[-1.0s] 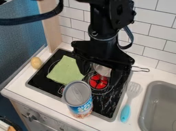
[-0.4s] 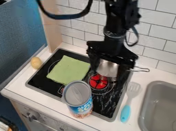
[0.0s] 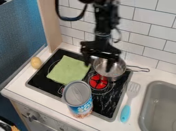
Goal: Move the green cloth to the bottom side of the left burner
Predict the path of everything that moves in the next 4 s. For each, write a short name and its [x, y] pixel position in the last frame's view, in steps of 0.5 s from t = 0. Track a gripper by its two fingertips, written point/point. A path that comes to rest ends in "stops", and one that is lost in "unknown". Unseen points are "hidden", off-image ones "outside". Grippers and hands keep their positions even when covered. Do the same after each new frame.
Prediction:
green cloth: [69, 71] [69, 71] [68, 71] [67, 72] [61, 77] [55, 82] [48, 85] [42, 92] [42, 93]
robot gripper: [87, 66]/[107, 72] [72, 69]/[89, 73] [65, 71]/[80, 75] [63, 73]/[79, 76] [57, 78]/[73, 81] [50, 82]/[67, 86] [44, 86]/[61, 88] [37, 92]/[55, 94] [35, 93]/[53, 97]

